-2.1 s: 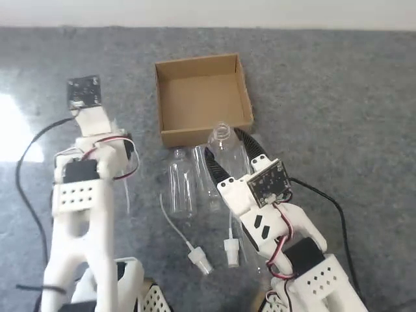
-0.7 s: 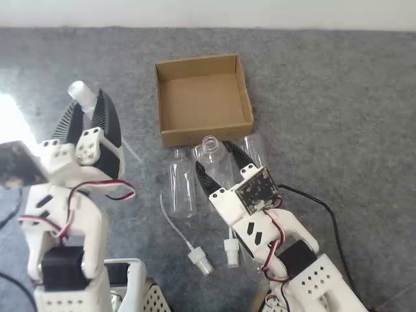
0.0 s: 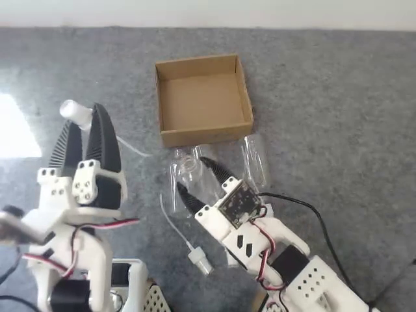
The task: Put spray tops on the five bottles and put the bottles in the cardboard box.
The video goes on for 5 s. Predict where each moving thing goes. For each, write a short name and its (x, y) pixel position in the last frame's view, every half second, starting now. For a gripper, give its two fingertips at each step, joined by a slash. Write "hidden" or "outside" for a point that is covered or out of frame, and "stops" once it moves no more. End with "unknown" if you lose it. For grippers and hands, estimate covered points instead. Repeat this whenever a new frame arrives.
white spray top with tube: (93, 123) (114, 133) (129, 138) (126, 140) (122, 142) (125, 144) (136, 144) (147, 146) (158, 155) (169, 163) (180, 172)
clear plastic bottle: (200, 183) (192, 192) (192, 190) (192, 190) (192, 190) (192, 190) (192, 190) (192, 190) (195, 188) stops
left gripper: (70, 119)/(96, 103) (89, 128)/(120, 114) (103, 131)/(136, 120) (100, 134)/(133, 123) (94, 137)/(129, 125) (99, 138)/(133, 127) (115, 135)/(145, 127) (129, 133)/(157, 128) (137, 136)/(166, 133) (141, 135)/(170, 135) (144, 133)/(173, 136)
right gripper: (177, 182)/(200, 157) (170, 194)/(190, 167) (168, 192)/(189, 165) (168, 192)/(189, 165) (168, 192)/(189, 165) (168, 192)/(189, 165) (168, 192)/(189, 165) (169, 192)/(190, 165) (171, 190)/(191, 163) stops

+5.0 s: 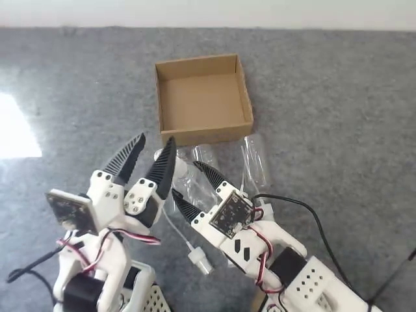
white spray top with tube: (180, 172) (181, 171) (181, 171) (182, 171) (183, 169) (186, 167) (185, 166) (185, 166) (186, 163) stops
clear plastic bottle: (196, 188) (196, 188) (196, 188) (197, 187) (200, 186) (202, 185) stops
left gripper: (144, 133)/(173, 136) (138, 130)/(164, 132) (133, 128)/(154, 128) (134, 128)/(153, 127) (155, 132)/(174, 135) (164, 136)/(184, 141) (143, 133)/(163, 134) (122, 128)/(141, 126) (130, 126)/(149, 125) (146, 126)/(165, 127) (157, 127)/(176, 130)
right gripper: (172, 189)/(193, 162) (172, 188)/(193, 162) (172, 188)/(193, 161) (172, 187)/(194, 161) (175, 186)/(196, 159) (177, 184)/(198, 158) (177, 184)/(198, 158) (176, 182)/(199, 156) (177, 180)/(200, 154) stops

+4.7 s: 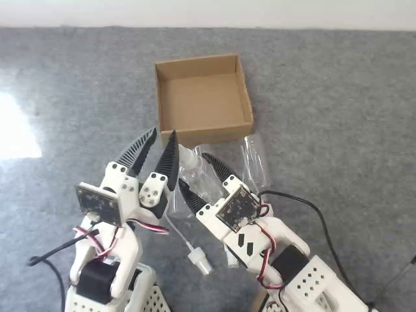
white spray top with tube: (187, 161) (188, 161) (188, 161) (186, 162) (187, 162) (194, 163) (198, 165) (198, 168) (197, 170) (201, 167) (205, 162)
clear plastic bottle: (202, 181) (202, 181) (202, 181) (201, 181) (201, 181) (203, 180) (202, 178) (199, 176) (197, 174) (200, 170) (204, 164)
left gripper: (155, 127)/(174, 129) (159, 127)/(177, 130) (144, 127)/(164, 129) (109, 122)/(129, 120) (138, 131)/(156, 133) (161, 136)/(178, 142) (162, 137)/(179, 143) (153, 138)/(170, 142) (145, 138)/(161, 141) (132, 142)/(143, 143) (118, 147)/(122, 147)
right gripper: (179, 178)/(202, 153) (179, 178)/(202, 153) (178, 178)/(201, 153) (177, 178)/(200, 153) (178, 178)/(201, 153) (179, 178)/(203, 152) (180, 178)/(204, 152) (179, 178)/(203, 152) (178, 178)/(201, 153) (182, 175)/(205, 150) (187, 170)/(211, 147)

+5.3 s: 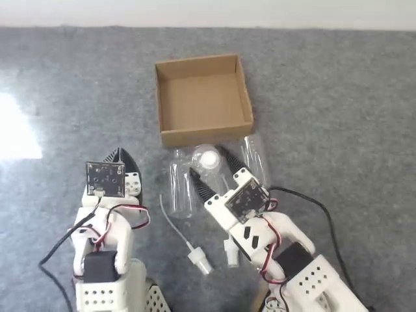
white spray top with tube: (209, 160) (226, 138) (212, 109) (194, 90) hidden hidden hidden (164, 54) (163, 53) (166, 51) (168, 51)
clear plastic bottle: (207, 162) (221, 142) (210, 118) (188, 94) (176, 78) (174, 74) stops
left gripper: (118, 147)/(122, 147) (119, 148)/(122, 148) (100, 147)/(103, 146) (97, 147)/(100, 146) (97, 147)/(100, 146) (97, 147)/(100, 146) (97, 147)/(100, 146) (96, 147)/(100, 146) (94, 148)/(97, 147) stops
right gripper: (190, 167)/(215, 145) (204, 145)/(234, 122) (191, 120)/(222, 97) (169, 96)/(199, 78) (158, 79)/(186, 64) (157, 72)/(184, 59) (157, 72)/(184, 60) (156, 71)/(184, 61) (154, 69)/(184, 61) (160, 76)/(190, 66) (166, 85)/(194, 72)

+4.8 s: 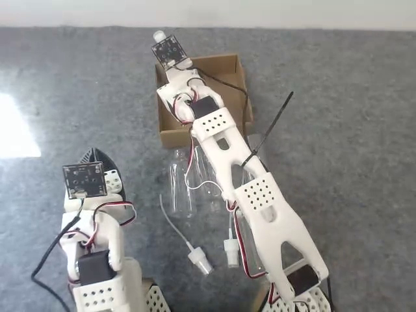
right gripper: (164, 82)/(193, 70) (169, 90)/(196, 77) (178, 103)/(203, 91) (194, 101)/(218, 91) (203, 99)/(227, 91) (214, 101)/(237, 94) (217, 108)/(237, 101) (218, 112)/(237, 106) (218, 116)/(237, 109) (220, 123)/(239, 116) (219, 118)/(238, 112)

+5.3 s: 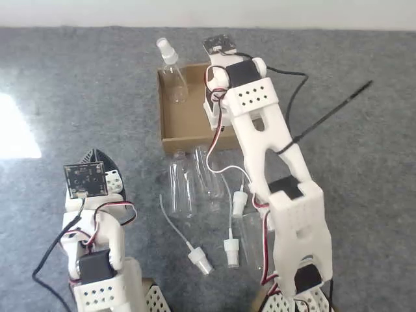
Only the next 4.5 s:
clear plastic bottle: (182, 185) (182, 185) (182, 185) (181, 185) (180, 185) (180, 185) (183, 184) (214, 177) (263, 181) (308, 191)
left gripper: (93, 149)/(96, 148) (80, 150)/(83, 150) (68, 152)/(71, 151) (66, 152)/(69, 151) stops
right gripper: (218, 116)/(238, 109) (195, 139)/(217, 128) (172, 162)/(197, 147) (170, 171)/(194, 159) (168, 180)/(191, 170) (168, 185)/(191, 177) (170, 184)/(194, 175) (200, 174)/(225, 164) (249, 176)/(275, 168) (295, 186)/(319, 178)

